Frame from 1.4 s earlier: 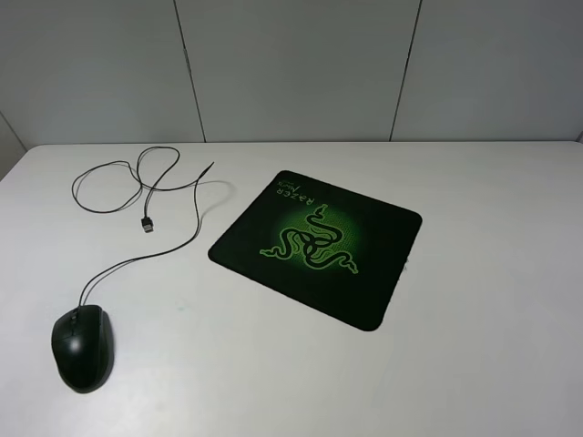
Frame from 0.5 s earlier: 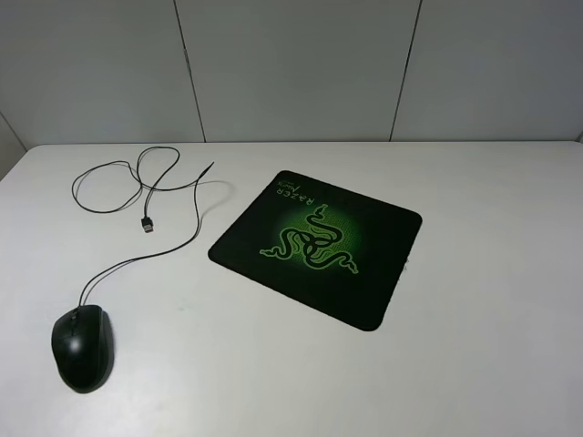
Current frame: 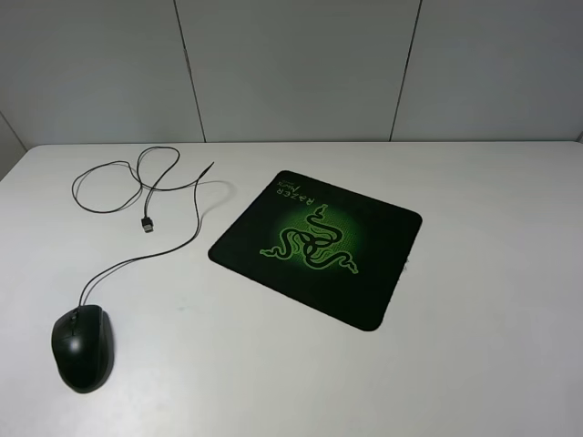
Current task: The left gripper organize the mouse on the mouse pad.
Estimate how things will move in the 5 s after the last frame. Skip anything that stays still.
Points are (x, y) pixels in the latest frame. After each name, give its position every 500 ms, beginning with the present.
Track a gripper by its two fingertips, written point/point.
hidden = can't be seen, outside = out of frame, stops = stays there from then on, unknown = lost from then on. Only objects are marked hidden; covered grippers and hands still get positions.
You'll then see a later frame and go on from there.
black wired mouse: (80, 349) (80, 349) (80, 349) (80, 349) (80, 349) (80, 349) (86, 348) (91, 347) (97, 346) (96, 344) (80, 321)
left gripper: outside outside outside (0, 302)/(42, 281) (0, 348)/(69, 325) (3, 361)/(102, 335) (27, 361)/(114, 339) (50, 361)/(126, 344) (69, 360)/(128, 346) (70, 358)/(122, 346) (51, 333)/(108, 324)

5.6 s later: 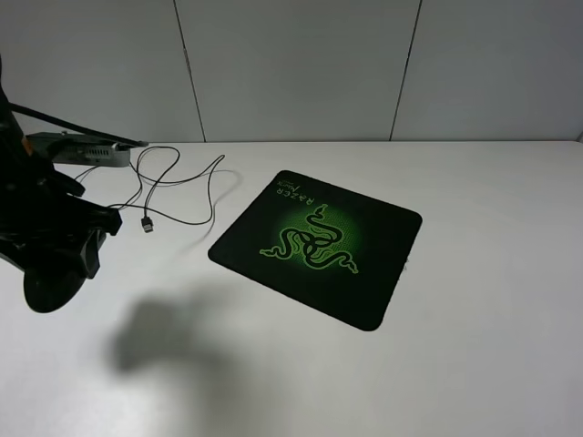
black wired mouse: (58, 270) (100, 228) (168, 207) (228, 202) (272, 204) (305, 221) (325, 234) (325, 234) (329, 243) stops
left gripper: (26, 274)/(90, 277) (71, 229)/(130, 235) (143, 205)/(195, 217) (206, 201)/(251, 213) (251, 203)/(294, 215) (284, 218)/(326, 232) (303, 229)/(346, 244) (302, 228)/(347, 244) (284, 217)/(351, 236) (285, 205)/(351, 226) (288, 176)/(359, 198)

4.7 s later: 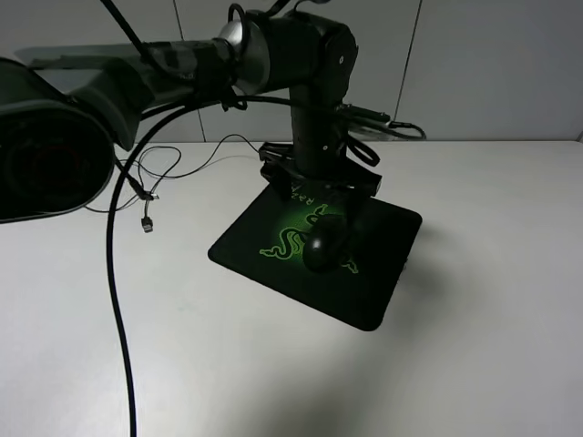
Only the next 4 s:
left gripper: (285, 200)/(351, 223) (290, 163)/(364, 184) (295, 125)/(377, 145) (252, 143)/(335, 171) (148, 186)/(235, 229) (43, 244)/(117, 286) (0, 291)/(44, 319) outside outside

